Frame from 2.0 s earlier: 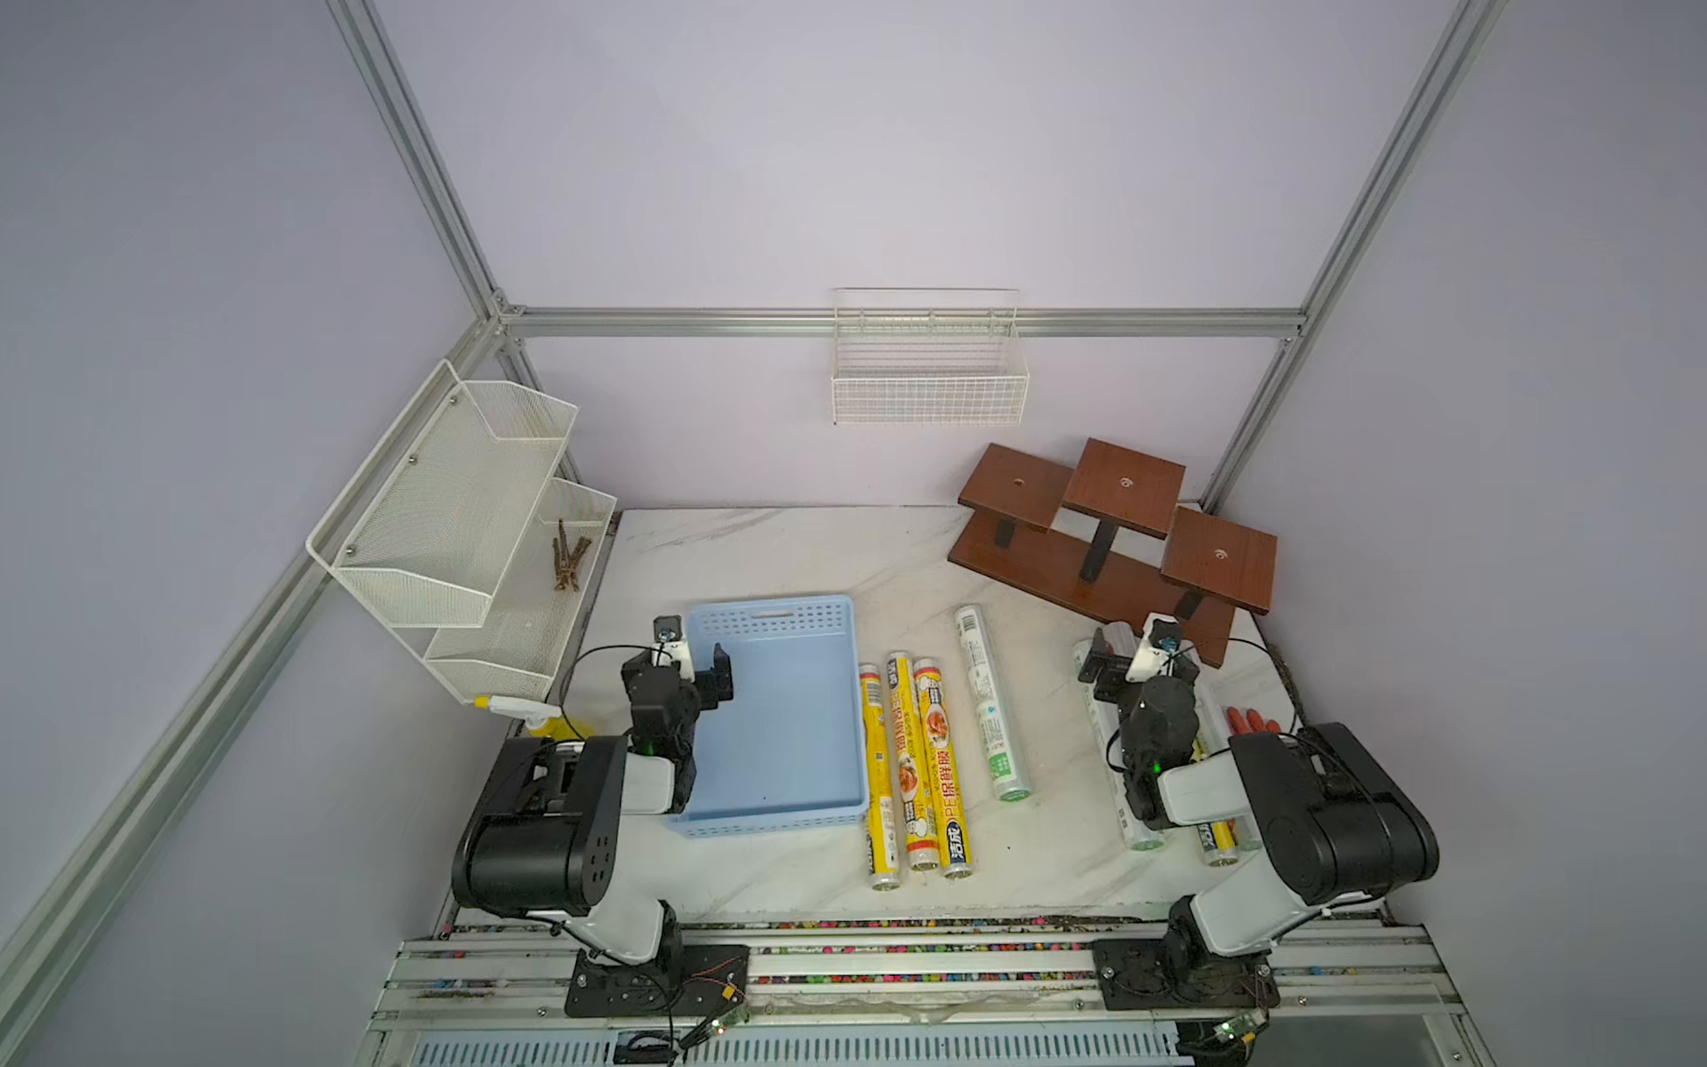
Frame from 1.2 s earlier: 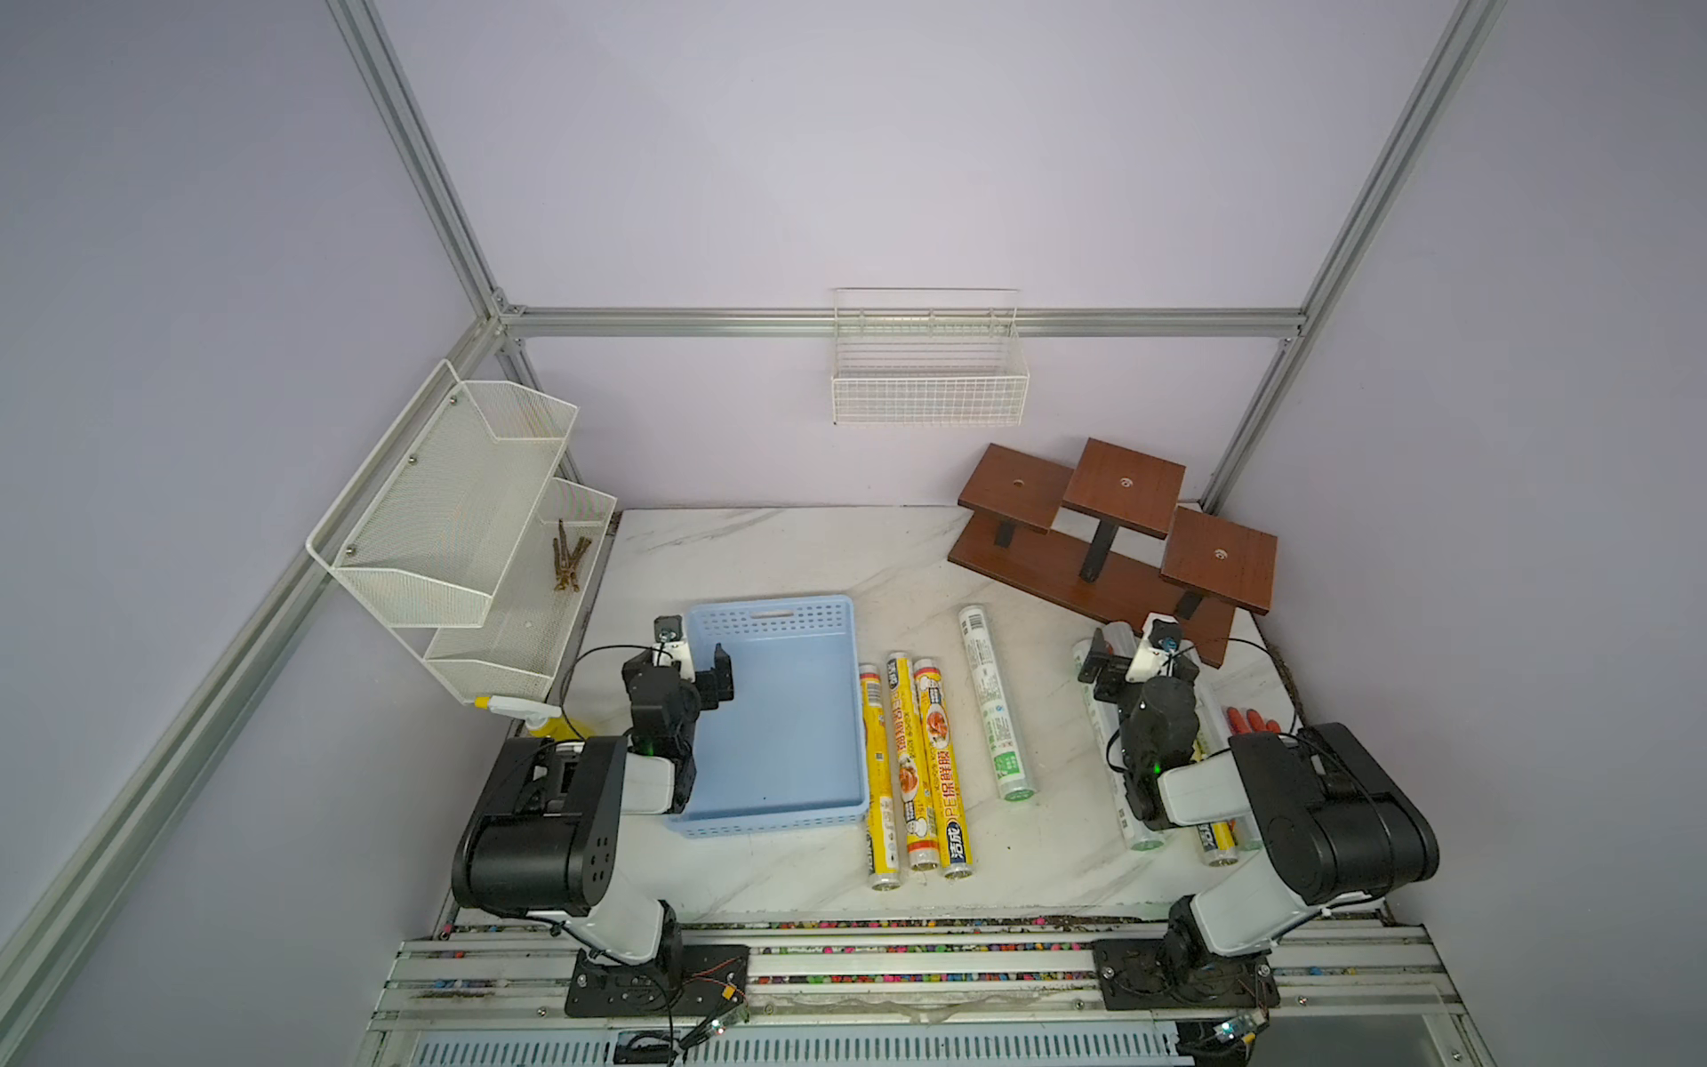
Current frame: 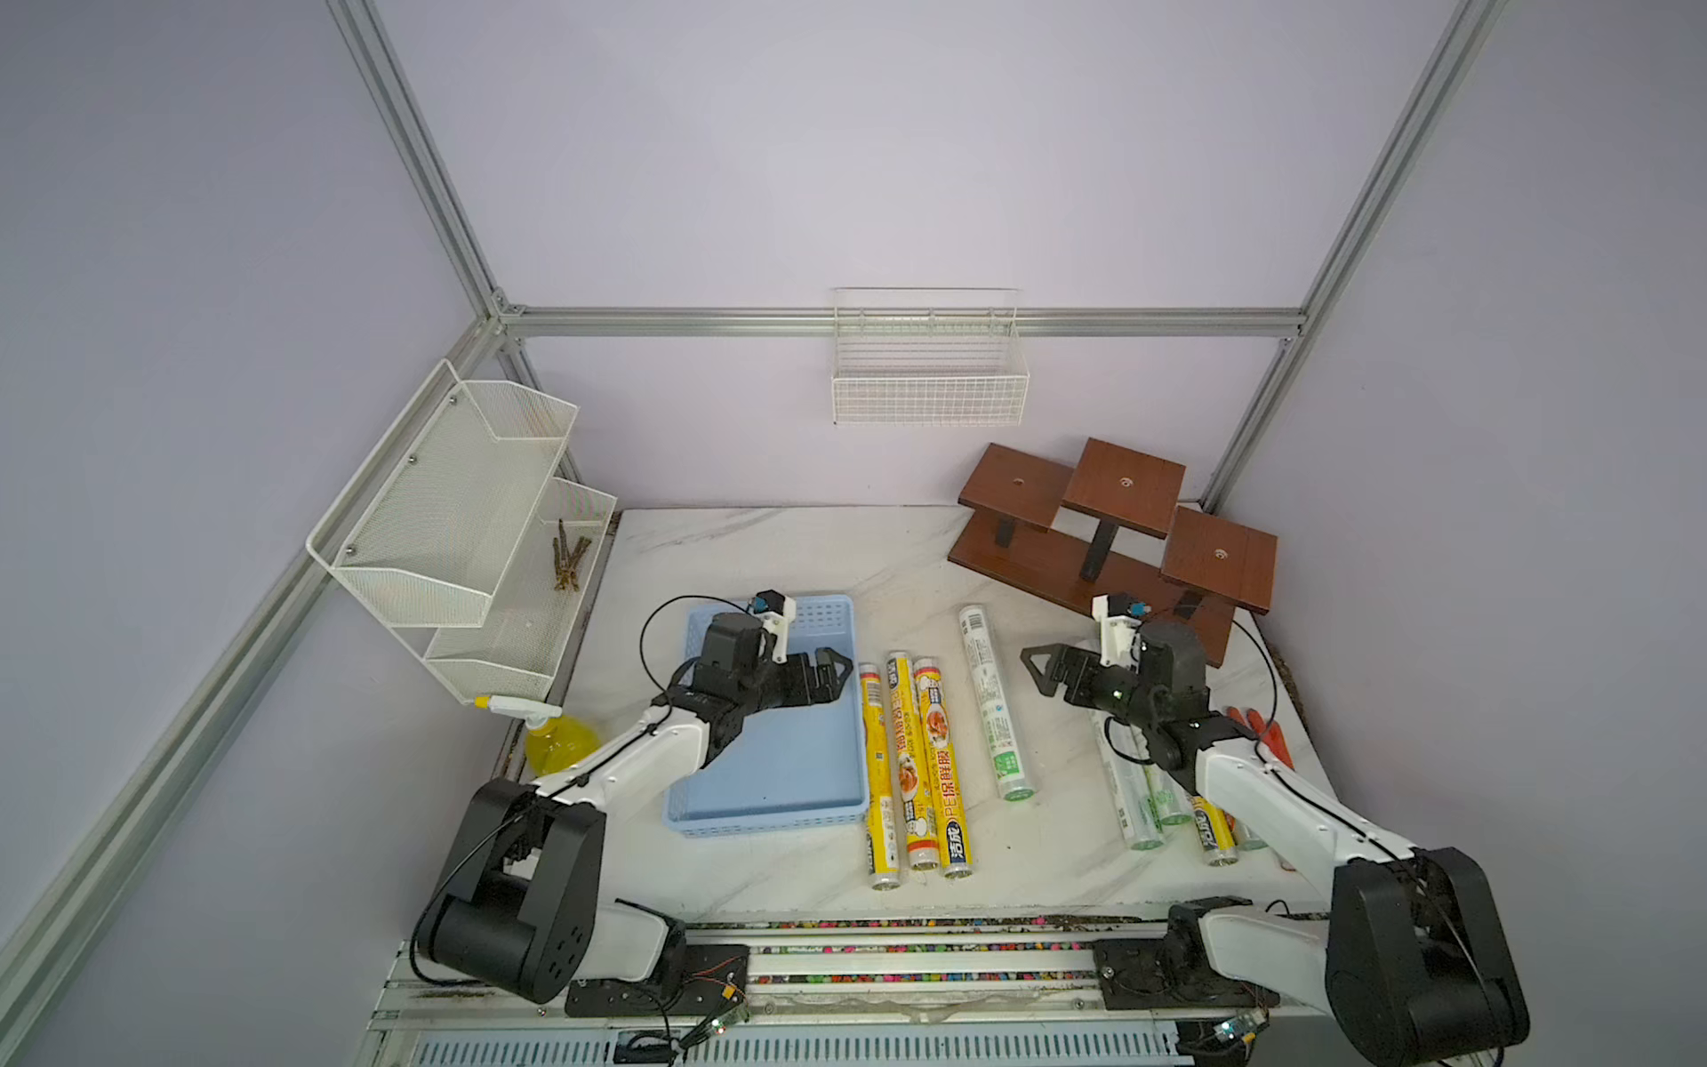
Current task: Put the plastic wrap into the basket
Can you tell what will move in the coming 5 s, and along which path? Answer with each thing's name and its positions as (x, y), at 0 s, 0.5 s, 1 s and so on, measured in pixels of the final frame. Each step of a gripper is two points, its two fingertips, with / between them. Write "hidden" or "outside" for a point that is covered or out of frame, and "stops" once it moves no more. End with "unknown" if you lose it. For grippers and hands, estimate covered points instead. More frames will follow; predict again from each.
blue plastic basket: (768, 715) (795, 710) (848, 710) (870, 718) (878, 723) stops
white-green plastic wrap roll: (995, 702) (995, 702) (1046, 702) (1067, 702) (1070, 702) (1072, 704) (1061, 688) (989, 687) (898, 703) (855, 724) (844, 712)
yellow wrap roll: (878, 774) (901, 776) (952, 782) (974, 784) (984, 782) (984, 782) (984, 782) (984, 782) (984, 782) (985, 782) (998, 782)
yellow wrap roll: (909, 758) (926, 758) (976, 763) (1000, 763) (1008, 760) (1008, 760) (1008, 760) (1008, 760) (1008, 760) (1009, 760) (1022, 760)
yellow wrap roll: (942, 766) (957, 766) (1011, 768) (1032, 771) (1040, 763) (1040, 763) (1040, 763) (1040, 763) (1040, 763) (1041, 763) (1057, 763)
robot's left gripper: (799, 672)/(851, 666) (884, 706)/(935, 705) (936, 716)/(987, 706) (959, 725)/(1010, 708) (955, 720)/(1010, 705) (917, 672)/(982, 674) (847, 658)/(913, 656) (767, 673)/(835, 662) (761, 723)/(819, 699) (787, 741)/(831, 714) (788, 748)/(832, 717)
robot's right gripper: (1022, 655)/(1064, 664) (1010, 685)/(1057, 694) (1022, 696)/(1064, 704) (1040, 696)/(1078, 701) (1040, 692)/(1073, 695) (1048, 694)/(1080, 699) (1041, 673)/(1073, 680) (962, 672)/(989, 677) (872, 688)/(894, 698) (830, 704)/(853, 717) (819, 698)/(842, 710)

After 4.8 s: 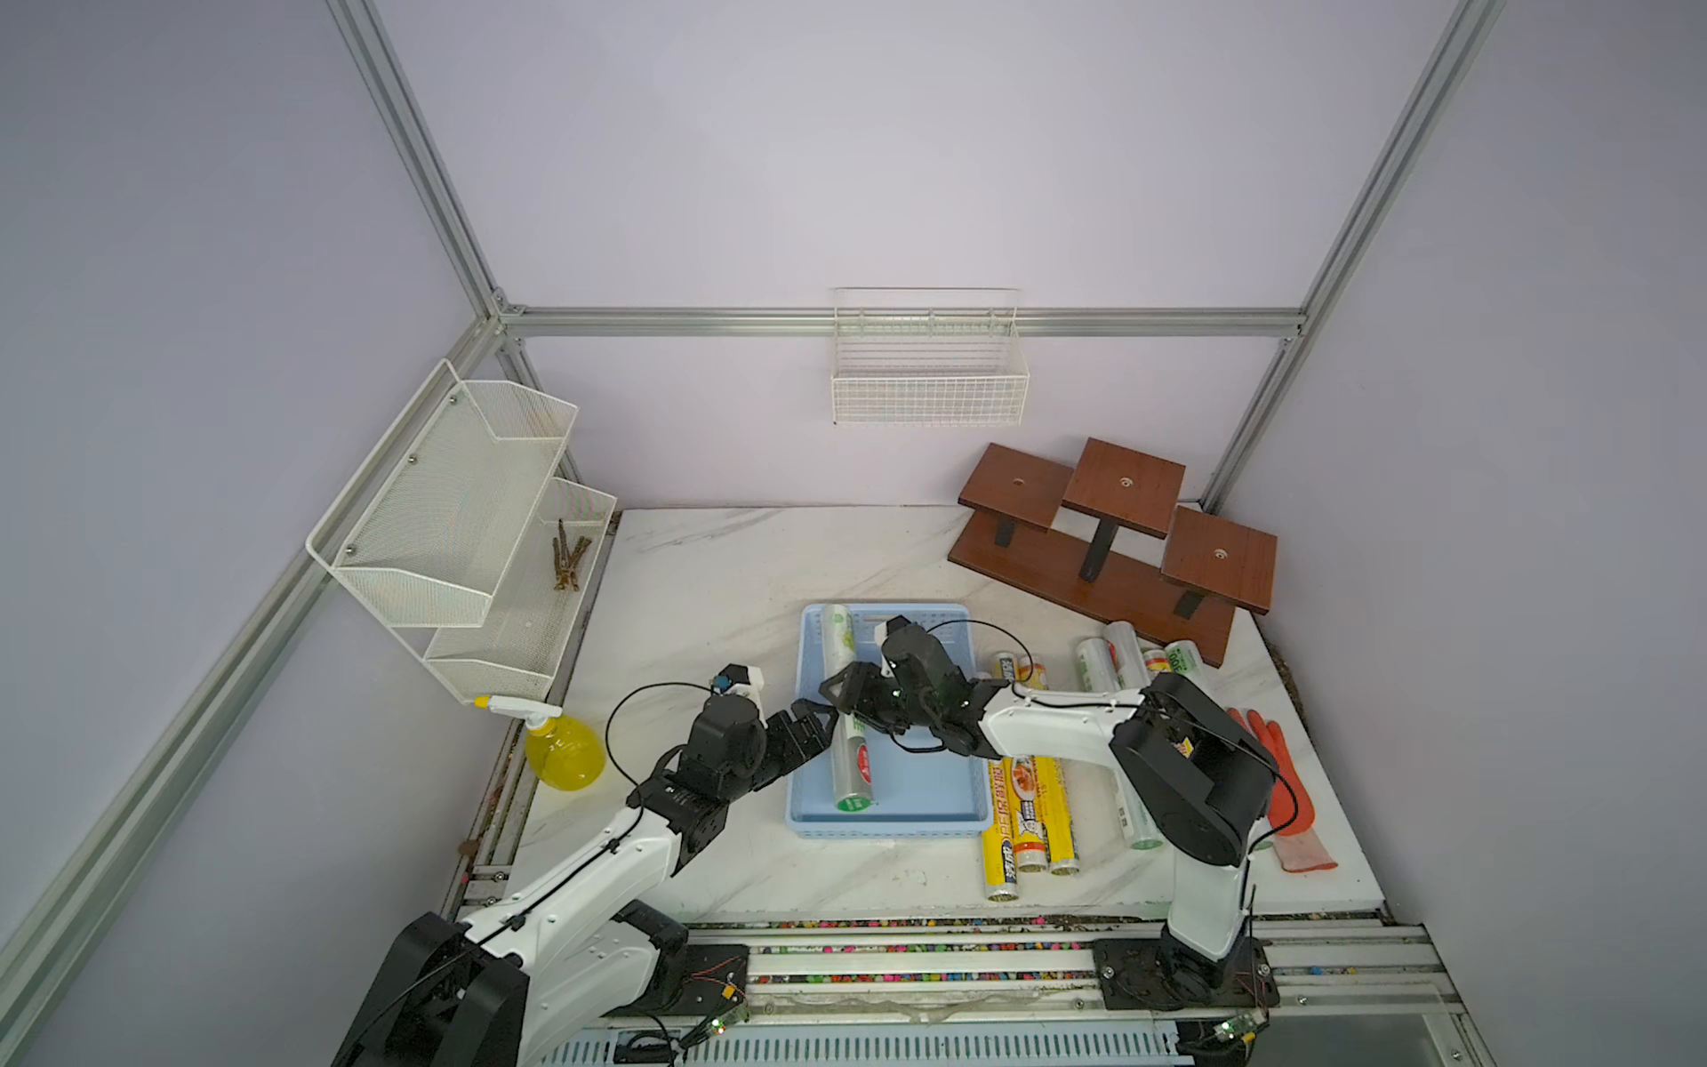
white-green plastic wrap roll: (845, 707) (843, 720) (818, 722) stops
robot's left gripper: (797, 741)/(836, 714) (772, 746)/(817, 718) (765, 745)/(813, 719) (816, 700)/(871, 689) (939, 695)/(1003, 705) (987, 699)/(1053, 714) (1000, 698)/(1065, 714) (1002, 703)/(1067, 719) (1002, 703)/(1067, 719) (993, 700)/(1058, 715) (972, 694)/(1038, 708)
robot's right gripper: (820, 691)/(843, 703) (817, 702)/(842, 716) (808, 690)/(831, 704) (973, 603)/(1001, 617) (1109, 677)/(1143, 695) (1118, 693)/(1151, 707) (1090, 702)/(1125, 714) (1077, 709)/(1117, 719) (1072, 711)/(1106, 718) (1083, 700)/(1117, 708) (1070, 684)/(1103, 692)

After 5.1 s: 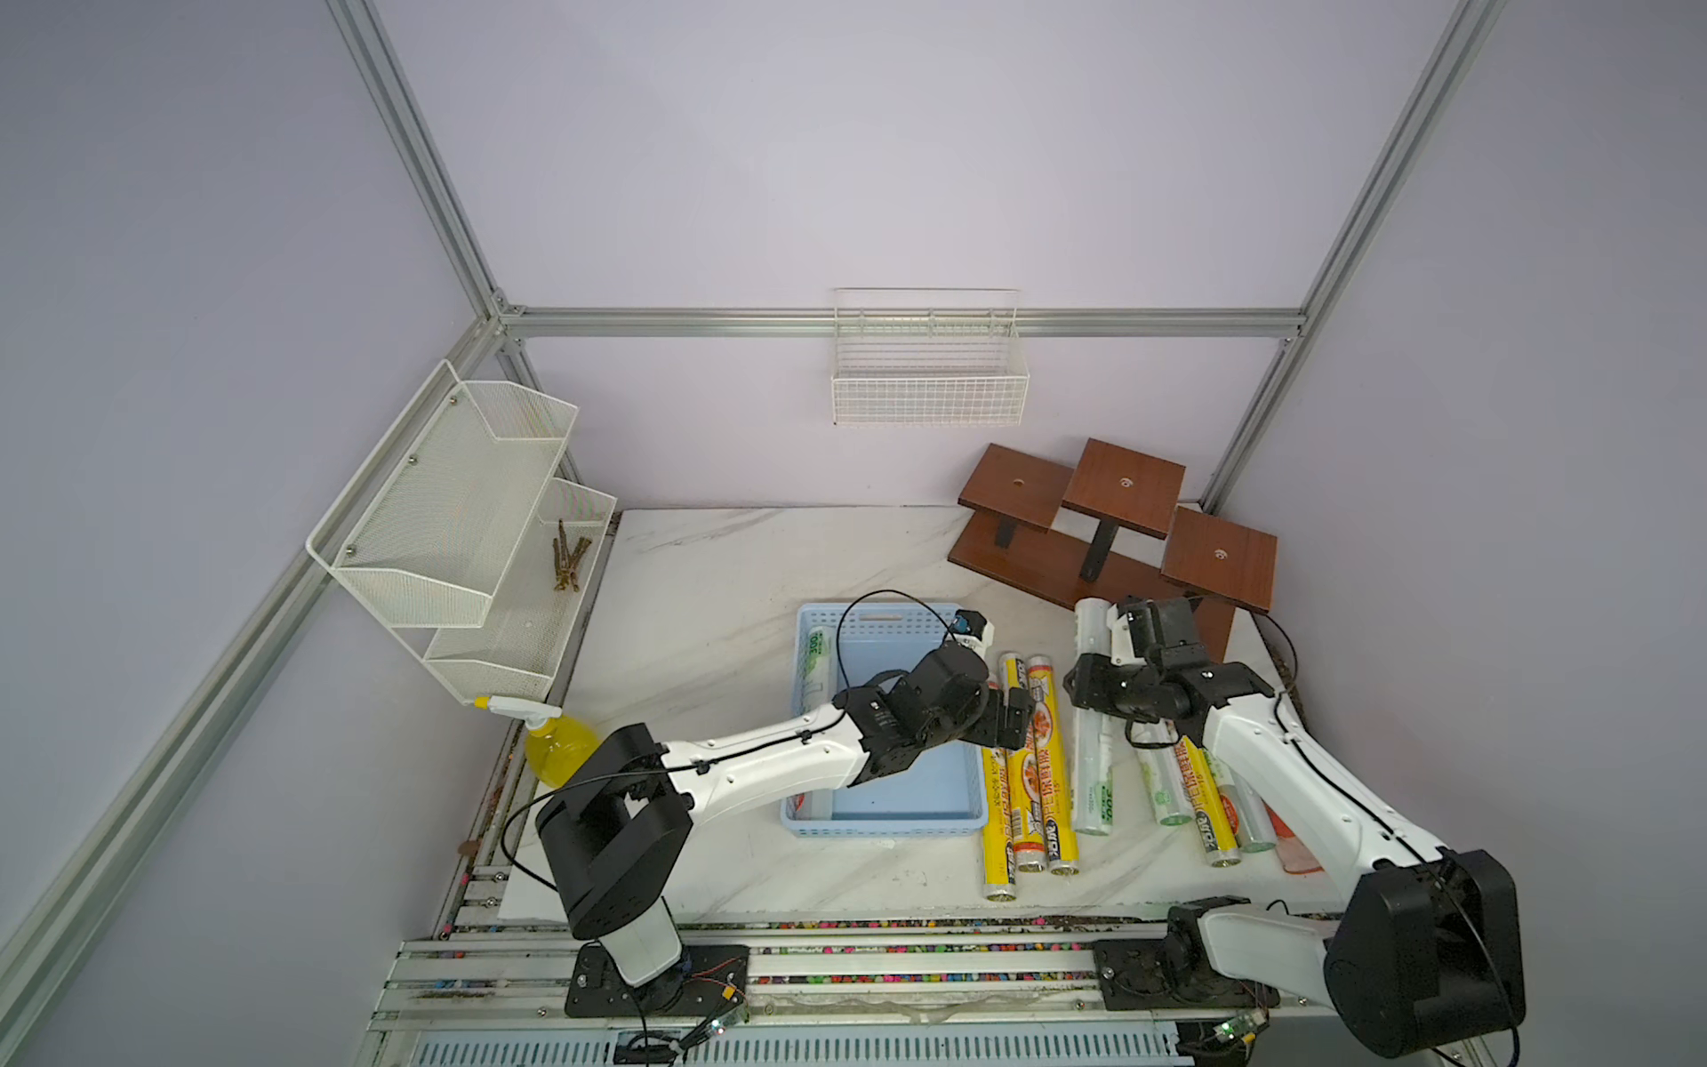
white-green plastic wrap roll: (1094, 715) (1032, 707) (974, 686) (934, 686) (907, 698) (881, 711) (865, 718) (855, 721) stops
robot's left gripper: (968, 692)/(1034, 707) (921, 683)/(988, 694) (839, 677)/(909, 680) (782, 693)/(854, 691) (758, 702)/(829, 694) (764, 715)/(831, 702) (772, 718)/(837, 702) (777, 718)/(841, 701) (789, 718)/(851, 704) (885, 686)/(950, 685) (1015, 697)/(1083, 714)
robot's right gripper: (1065, 682)/(1097, 690) (1005, 672)/(1031, 681) (949, 650)/(970, 662) (909, 649)/(928, 662) (857, 677)/(878, 690) (841, 675)/(863, 687) (840, 694)/(862, 706) (837, 692)/(862, 707) (843, 673)/(870, 688) (1018, 609)/(1064, 628) (1153, 682)/(1195, 712)

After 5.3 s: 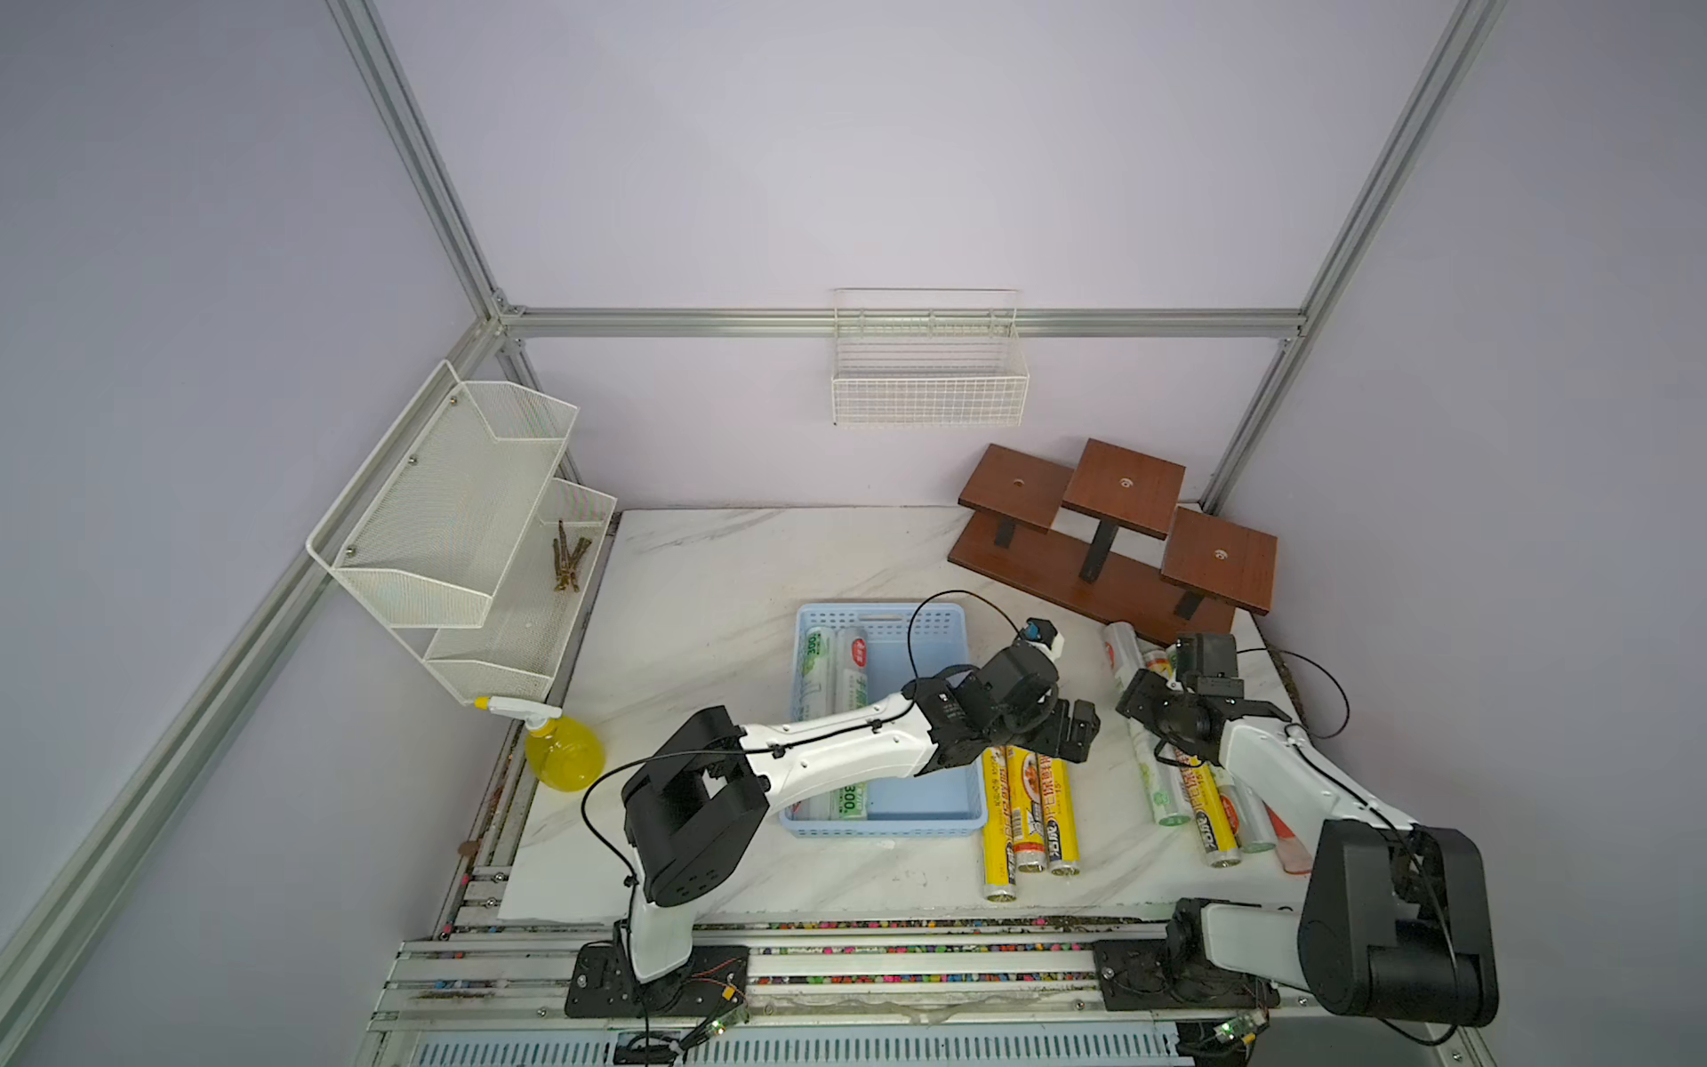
white-green plastic wrap roll: (1147, 723) (1123, 718) (1099, 712) (1102, 714) (1105, 721) (1099, 708) (1043, 686) (967, 685) (914, 696) (893, 708) (891, 712)
robot's left gripper: (1031, 707)/(1099, 725) (1030, 707)/(1098, 726) (1022, 704)/(1091, 722) (1014, 706)/(1082, 724) (1009, 709)/(1078, 727) (994, 701)/(1063, 718) (916, 684)/(987, 694) (842, 679)/(913, 678) (802, 688)/(872, 682) (802, 708)/(869, 704) (801, 712)/(868, 707)
robot's right gripper: (1125, 694)/(1163, 719) (1103, 698)/(1142, 718) (1075, 710)/(1116, 722) (1078, 700)/(1112, 708) (1087, 711)/(1120, 719) (1080, 688)/(1113, 697) (1014, 667)/(1042, 676) (930, 665)/(954, 674) (879, 680)/(904, 690) (866, 686)/(892, 696) (865, 696)/(891, 706)

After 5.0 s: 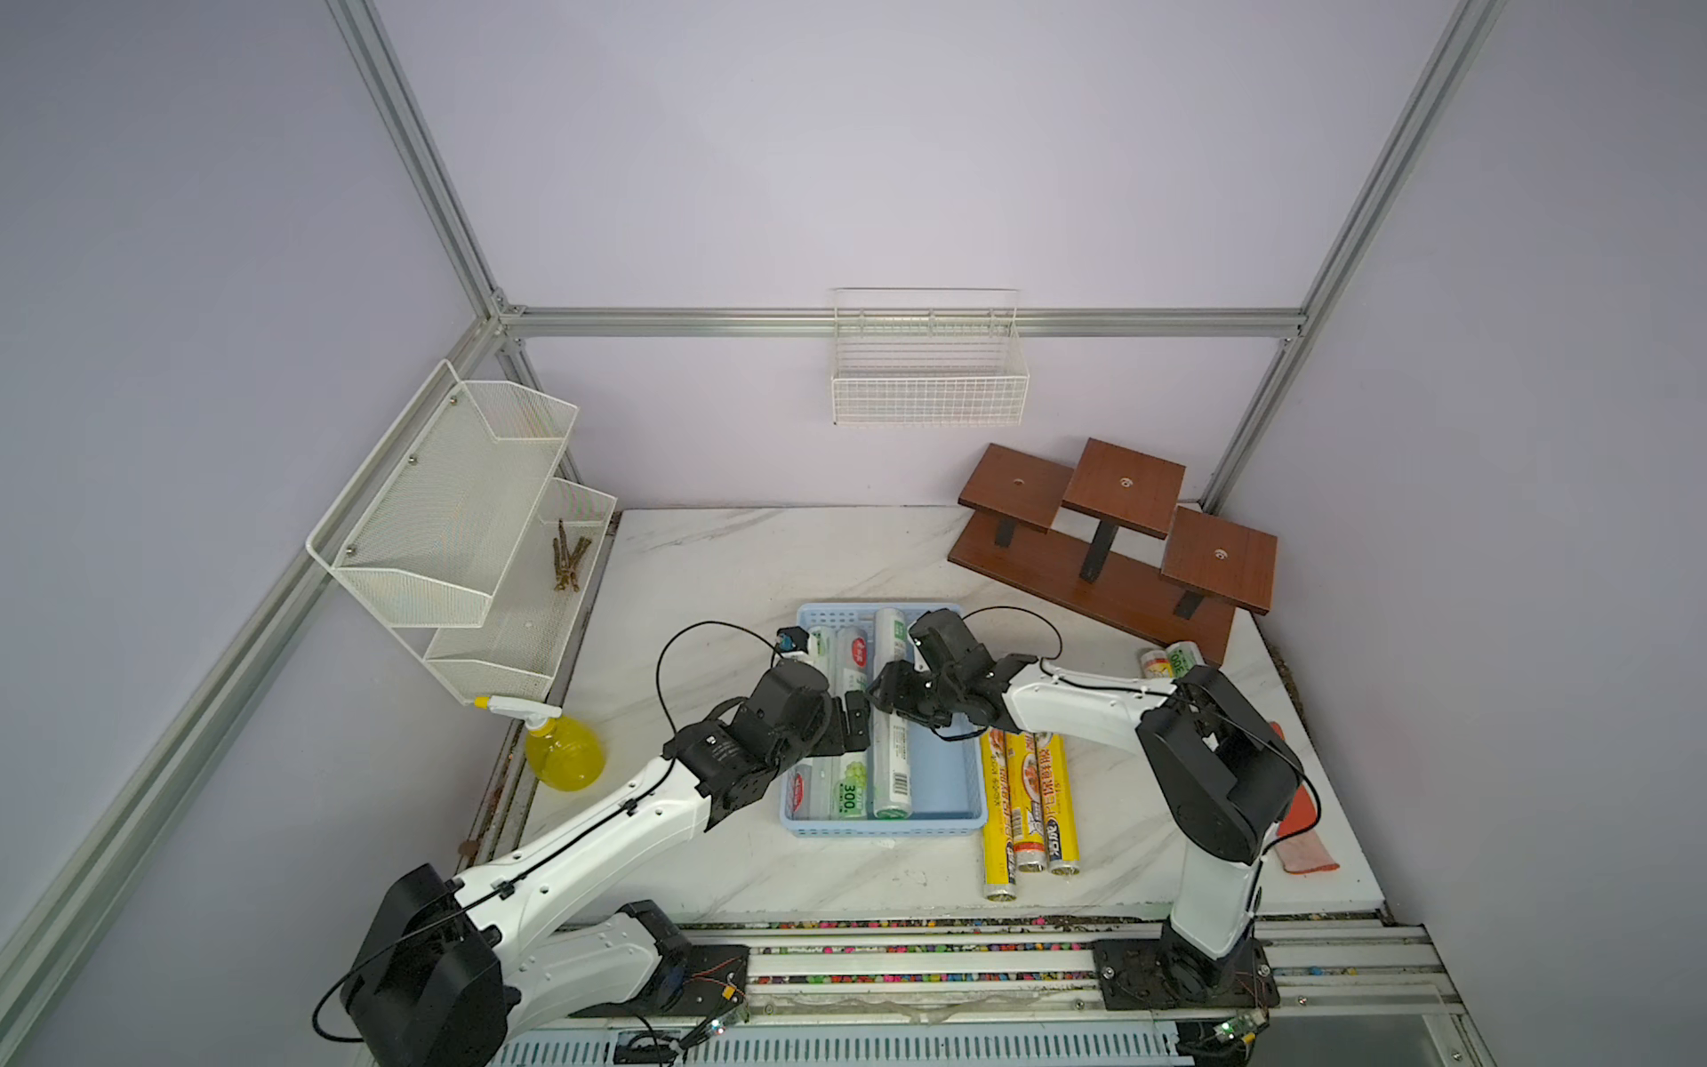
white-green plastic wrap roll: (1219, 744) (1219, 744) (1219, 744) (1219, 744) (1219, 744) (1217, 744) (1214, 744) (1160, 742) (1139, 730) stops
yellow wrap roll: (1190, 755) (1190, 755) (1190, 755) (1190, 755) (1190, 755) (1187, 755) (1182, 755) (1094, 755) (1073, 755) stops
robot's left gripper: (801, 712)/(868, 707) (804, 711)/(870, 706) (807, 716)/(873, 711) (839, 706)/(901, 702) (979, 692)/(1041, 702) (1046, 711)/(1109, 729) (1042, 714)/(1106, 734) (1036, 715)/(1100, 735) stops
robot's right gripper: (865, 696)/(891, 706) (866, 705)/(893, 715) (869, 699)/(897, 710) (909, 652)/(939, 665) (1120, 634)/(1162, 661) (1228, 693)/(1260, 731) (1200, 703)/(1230, 739) (1140, 710)/(1176, 738) (1097, 722)/(1142, 744) (1109, 724)/(1142, 737) (1121, 713)/(1155, 728)

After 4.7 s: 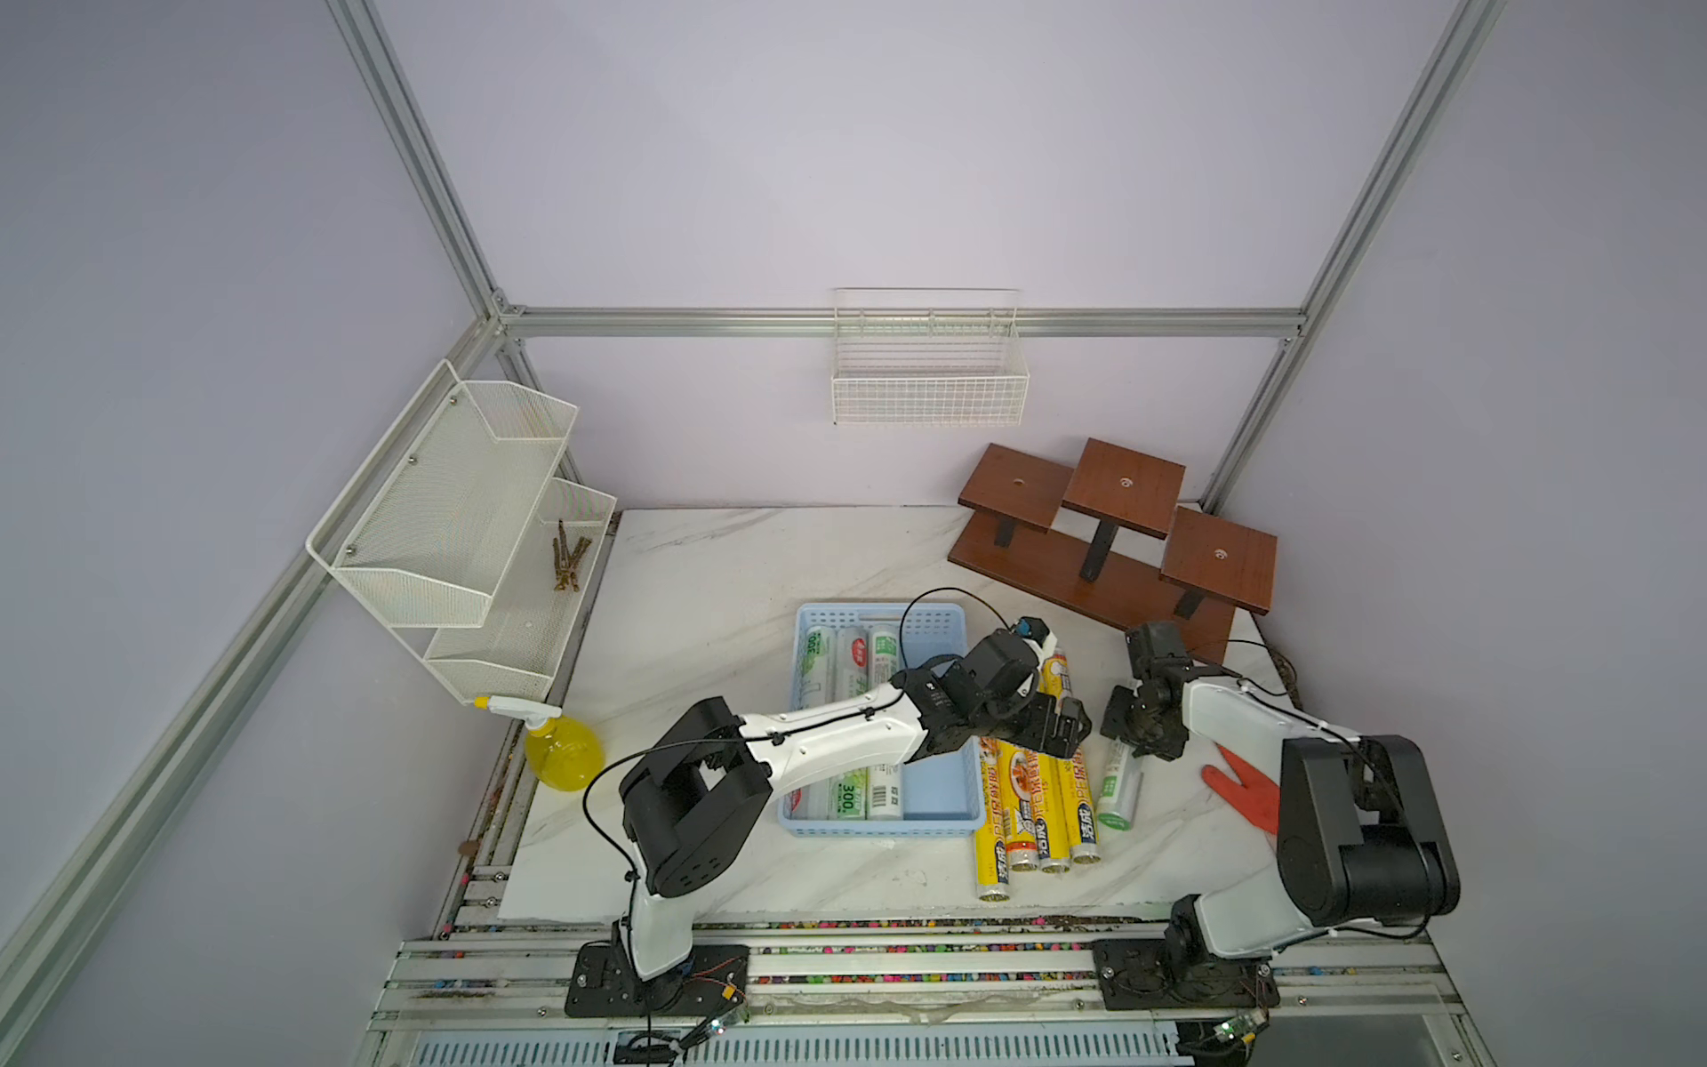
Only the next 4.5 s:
white-green plastic wrap roll: (1136, 728) (1136, 715) (1102, 706) (1026, 701) (964, 692) (935, 693) (928, 702) (922, 711) stops
robot's left gripper: (1027, 710)/(1090, 729) (1030, 711)/(1093, 728) (986, 697)/(1052, 713) (891, 674)/(958, 686) (855, 688)/(920, 689) (831, 699)/(896, 698) (821, 702)/(886, 701) (820, 711)/(884, 709) (823, 712)/(887, 709) (834, 713)/(897, 711)
robot's right gripper: (1113, 726)/(1146, 740) (1123, 708)/(1157, 723) (1080, 698)/(1109, 713) (979, 709)/(1005, 719) (921, 693)/(949, 702) (896, 693)/(927, 700) (894, 704)/(925, 708) (899, 711)/(931, 714) stops

